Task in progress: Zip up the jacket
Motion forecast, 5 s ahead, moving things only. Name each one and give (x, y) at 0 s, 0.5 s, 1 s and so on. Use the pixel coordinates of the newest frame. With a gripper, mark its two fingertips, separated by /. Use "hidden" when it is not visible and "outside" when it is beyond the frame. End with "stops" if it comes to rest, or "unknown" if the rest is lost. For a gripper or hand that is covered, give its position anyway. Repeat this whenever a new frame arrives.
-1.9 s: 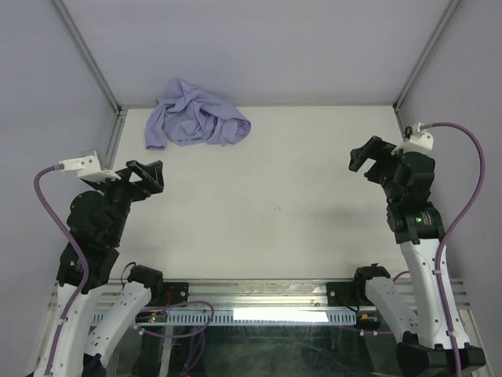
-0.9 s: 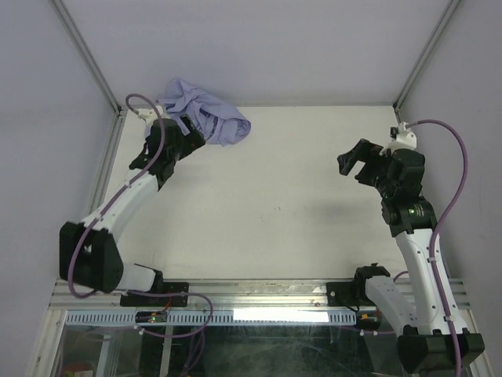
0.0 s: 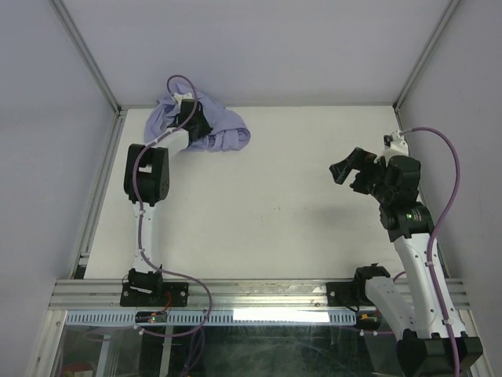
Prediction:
lavender jacket: (197, 124) (231, 139) (282, 166) (266, 212) (266, 211) (261, 199) (248, 170) (243, 169) (241, 164) (249, 145) (250, 177)
robot's left gripper: (209, 129)/(210, 128) (267, 85)/(267, 85) (217, 112)/(221, 112) (204, 177)/(222, 176) (237, 215)/(262, 219) (248, 191)/(248, 191) (239, 109)/(240, 109) (239, 113)/(239, 113) (214, 110)/(214, 110) (191, 102)/(191, 102) (198, 102)/(203, 102)
robot's right gripper: (332, 167)/(356, 174) (325, 170)/(348, 175) (325, 168)/(348, 170) (317, 184)/(338, 188) (308, 194)/(328, 198) (297, 201)/(317, 201) (280, 195)/(299, 189) (245, 194)/(264, 182) (262, 180)/(262, 180) (310, 120)/(310, 120) (309, 140)/(311, 139)

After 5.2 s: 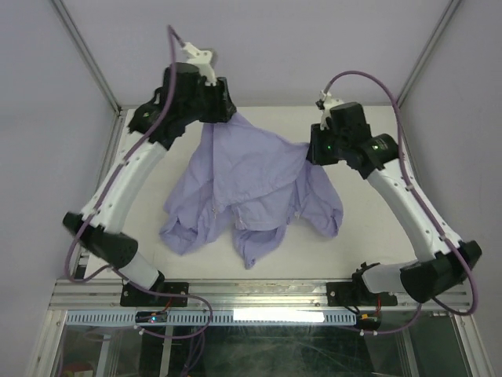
lavender jacket: (249, 191) (252, 203) (253, 205) (258, 203) (264, 201) (260, 195) (242, 187) (242, 191) (238, 187) (229, 177) (219, 176)
robot's left gripper: (220, 108)/(234, 109) (195, 163)/(223, 157) (168, 229)/(188, 209) (168, 240)/(187, 222) (180, 213)/(187, 207) (180, 139)/(181, 139) (183, 100)/(204, 97) (208, 165)/(232, 158) (233, 196)/(240, 193) (194, 159)/(194, 159) (167, 159)/(184, 157)
robot's right gripper: (309, 156)/(314, 156) (279, 185)/(299, 178) (219, 208)/(237, 194) (241, 196)/(241, 195) (299, 174)/(299, 174) (309, 201)/(309, 201) (290, 218)/(290, 218) (286, 216)/(286, 216) (286, 216)/(286, 216) (286, 207)/(286, 207) (283, 220)/(283, 220)

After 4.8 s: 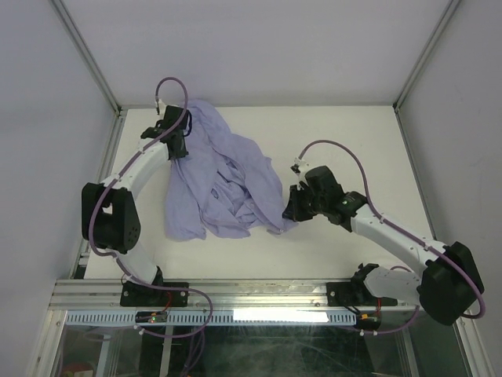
robot's left gripper: (172, 155)/(175, 155) (185, 167)/(206, 162) (230, 216)/(250, 207) (247, 214)/(259, 205) (258, 203)/(258, 203) (257, 185)/(257, 185) (260, 185)/(260, 185) (265, 189)/(265, 189) (265, 192)/(265, 192) (257, 193)/(263, 192) (249, 208)/(256, 206)
robot's right gripper: (284, 215)/(284, 215) (281, 221)/(281, 221) (274, 218)/(274, 218) (266, 213)/(266, 213) (265, 209)/(265, 209) (268, 203)/(278, 195) (261, 209)/(269, 196) (259, 213)/(264, 198) (259, 212)/(259, 207) (258, 203)/(258, 203) (257, 198)/(257, 198)

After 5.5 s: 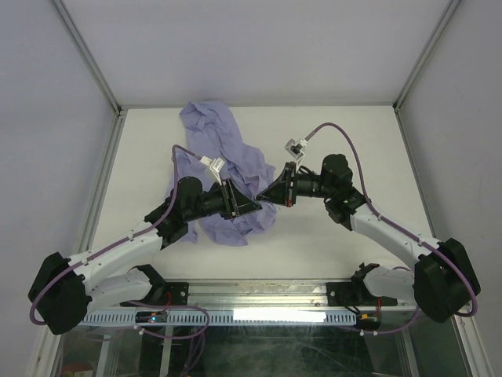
robot's left gripper: (258, 207)/(261, 206) (257, 208)/(257, 208) (246, 219)/(253, 217) (233, 244)/(245, 240) (233, 242)/(245, 238) (233, 241)/(247, 237) (231, 240)/(236, 238) (230, 241)/(240, 239) (230, 241)/(243, 239) (238, 237)/(238, 236) (194, 153)/(194, 153)
robot's right gripper: (257, 196)/(257, 196) (260, 194)/(260, 194) (263, 192)/(263, 192) (268, 195)/(268, 195) (269, 197)/(269, 197) (270, 198)/(270, 198) (271, 201)/(271, 201) (271, 201)/(271, 201) (272, 204)/(272, 204) (274, 205)/(274, 205) (271, 189)/(271, 189)

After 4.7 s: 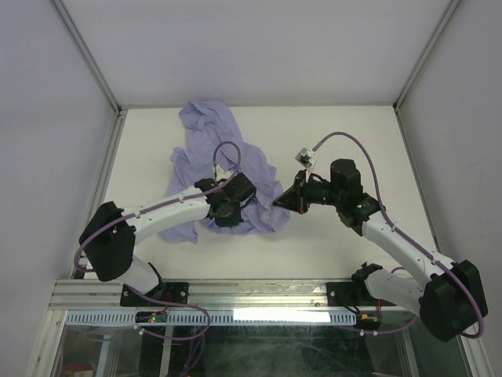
robot's left gripper: (232, 224)/(232, 224) (202, 154)/(203, 154) (226, 180)/(226, 180) (234, 182)/(234, 182) stops
robot's right gripper: (273, 202)/(273, 202) (268, 187)/(268, 187) (259, 184)/(259, 184) (247, 189)/(247, 189) (248, 198)/(248, 198) (248, 194)/(248, 194) stops

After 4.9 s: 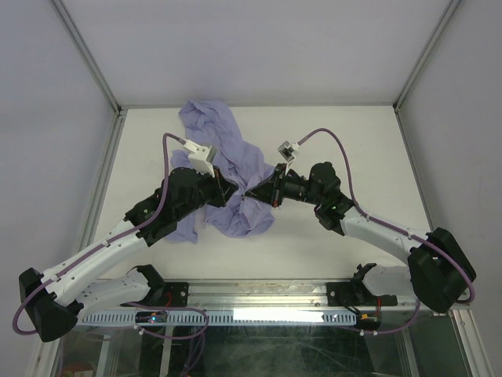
robot's left gripper: (237, 185)/(237, 185) (236, 185)/(236, 185) (236, 185)/(236, 185) (239, 191)/(239, 191) (235, 192)/(235, 192) (234, 198)/(236, 198) (228, 204)/(234, 199) (234, 199)/(235, 198) (241, 203)/(241, 203) (238, 205)/(241, 204) (233, 205)/(238, 199)
robot's right gripper: (246, 192)/(246, 192) (246, 192)/(246, 192) (246, 189)/(246, 189) (244, 186)/(244, 186) (240, 187)/(240, 187) (238, 190)/(238, 190) (238, 191)/(238, 191) (237, 191)/(237, 191) (236, 186)/(236, 186) (235, 186)/(235, 186) (239, 192)/(239, 192)

